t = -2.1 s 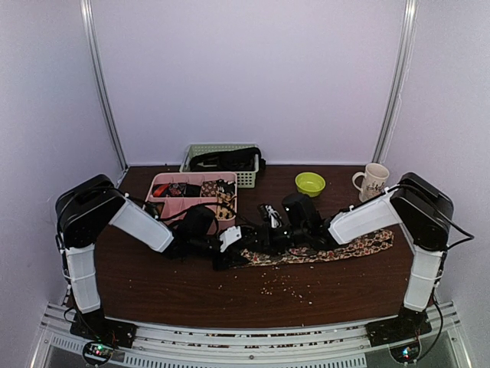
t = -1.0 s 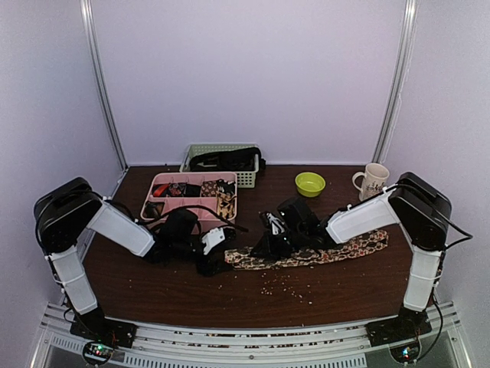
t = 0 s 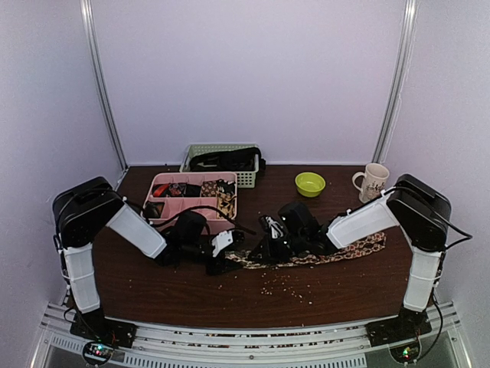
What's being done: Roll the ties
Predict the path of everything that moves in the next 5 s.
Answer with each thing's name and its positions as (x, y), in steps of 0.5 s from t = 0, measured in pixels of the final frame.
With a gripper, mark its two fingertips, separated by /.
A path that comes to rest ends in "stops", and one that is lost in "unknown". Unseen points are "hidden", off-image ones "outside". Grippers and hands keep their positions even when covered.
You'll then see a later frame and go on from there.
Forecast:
left gripper: (243, 266)/(243, 247) (234, 269)/(234, 245) (236, 262)/(235, 244) (245, 259)/(245, 244) (248, 261)/(250, 247) (252, 264)/(256, 249) (254, 264)/(256, 246) (247, 264)/(249, 237) (246, 256)/(245, 222) (244, 253)/(240, 219) (247, 262)/(245, 231)
right gripper: (247, 259)/(247, 256) (247, 261)/(247, 258) (247, 261)/(247, 258) (248, 260)/(248, 256) (248, 256)/(247, 251) (248, 252)/(247, 246) (250, 256)/(248, 252) (251, 258)/(251, 255) stops

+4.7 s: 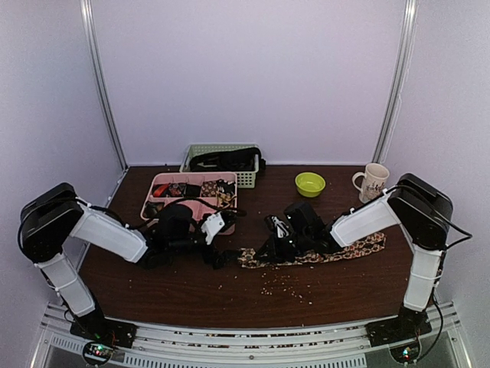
left gripper: (242, 252)/(238, 219) (252, 270)/(252, 241) (258, 265)/(259, 244) (254, 267)/(254, 248) (250, 270)/(250, 247) (256, 265)/(256, 247) (262, 260)/(262, 247) (264, 259)/(265, 246) (264, 260)/(265, 246) (263, 263)/(264, 244) (257, 271)/(257, 241)
right gripper: (253, 258)/(253, 255) (253, 258)/(253, 255) (253, 256)/(253, 252) (253, 256)/(253, 251) (256, 257)/(256, 254) (259, 257)/(259, 253) (262, 256)/(262, 252) (265, 253)/(264, 248) (262, 249)/(261, 244) (264, 257)/(264, 253) (269, 258)/(269, 255)

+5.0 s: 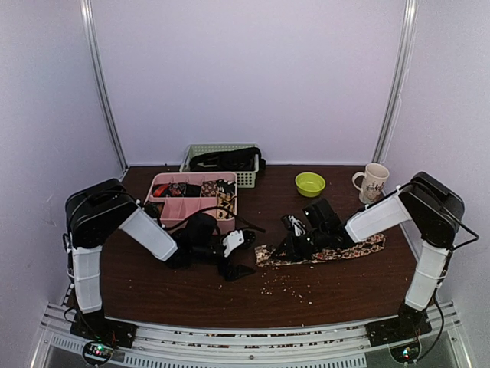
floral patterned tie: (319, 254) (320, 254) (314, 257) (306, 262) (305, 262) (305, 262) (308, 264) (309, 264) (310, 264) (307, 263) (303, 262)
left gripper: (256, 271)/(256, 241) (272, 265)/(274, 241) (267, 268)/(267, 252) (258, 274)/(258, 257) (257, 274)/(257, 256) (257, 274)/(257, 256) (257, 274)/(257, 256) (257, 274)/(257, 256) (257, 274)/(257, 256) (252, 276)/(251, 256) (245, 279)/(242, 256)
right gripper: (269, 258)/(269, 255) (269, 259)/(269, 256) (268, 261)/(268, 255) (258, 264)/(258, 260) (285, 248)/(285, 244) (315, 238)/(314, 234) (328, 245)/(325, 240) (289, 243)/(286, 239) (259, 259)/(258, 255) (257, 265)/(257, 262) (259, 268)/(259, 265)

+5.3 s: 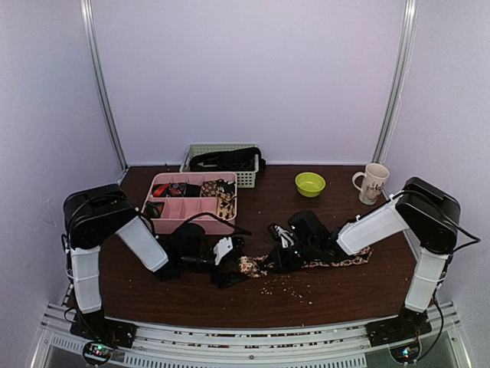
left gripper: (250, 277)/(247, 254) (257, 274)/(255, 253) (250, 281)/(246, 258) (246, 277)/(241, 257) (256, 271)/(251, 254) (262, 268)/(259, 252) (262, 268)/(260, 252) (260, 270)/(259, 251) (256, 272)/(255, 247) (255, 275)/(250, 252) (263, 270)/(258, 252)
right gripper: (259, 268)/(259, 265) (257, 264)/(257, 260) (254, 268)/(254, 264) (253, 268)/(253, 265) (256, 267)/(256, 263) (259, 260)/(259, 256) (253, 254)/(252, 249) (254, 259)/(254, 255) (260, 262)/(260, 258) (266, 264)/(266, 260) (268, 264)/(268, 260)

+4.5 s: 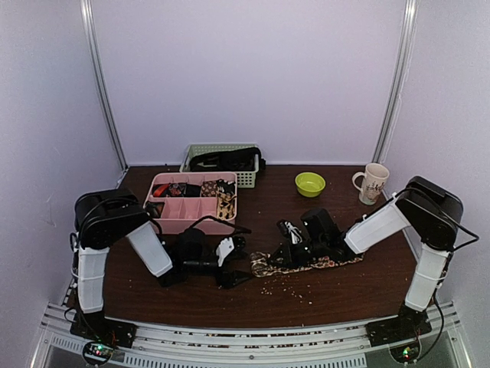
floral patterned tie: (305, 262) (306, 262) (305, 262) (305, 262) (306, 262) (309, 261) (310, 261) (300, 266) stops
left gripper: (255, 275)/(250, 252) (263, 270)/(258, 252) (266, 269)/(263, 251) (265, 271)/(263, 248) (258, 267)/(253, 238) (257, 261)/(246, 231) (278, 272)/(276, 247) (270, 273)/(268, 255) (262, 275)/(262, 256) (260, 277)/(259, 256) (262, 282)/(259, 255)
right gripper: (266, 264)/(266, 260) (268, 264)/(268, 260) (269, 259)/(268, 255) (267, 261)/(267, 257) (268, 263)/(268, 260) (276, 263)/(276, 259) (279, 263)/(279, 259) (269, 267)/(269, 263) (256, 266)/(255, 262) (256, 267)/(256, 263) (267, 268)/(267, 264)

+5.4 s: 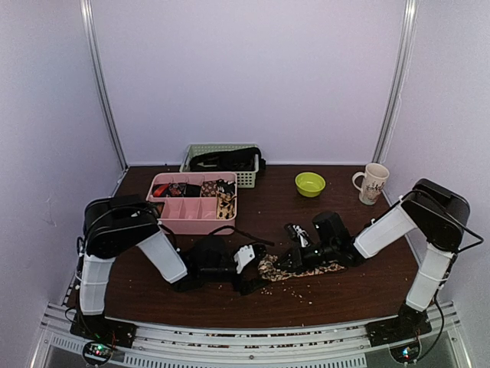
floral patterned tie: (299, 266) (296, 267) (293, 267) (293, 266) (293, 266) (291, 267) (285, 270) (282, 271) stops
left gripper: (271, 281)/(266, 255) (271, 279)/(268, 257) (270, 277)/(269, 258) (266, 281)/(264, 256) (269, 285)/(264, 253) (277, 278)/(271, 256) (269, 276)/(266, 258) (264, 277)/(262, 259) (262, 279)/(261, 255) (259, 284)/(256, 256) (264, 283)/(261, 258)
right gripper: (273, 267)/(273, 263) (275, 264)/(275, 261) (270, 265)/(269, 261) (267, 266)/(266, 262) (277, 265)/(276, 261) (275, 268)/(274, 264) (274, 266)/(273, 261) (257, 265)/(256, 259) (253, 268)/(253, 262) (260, 271)/(261, 265) (268, 272)/(270, 265)

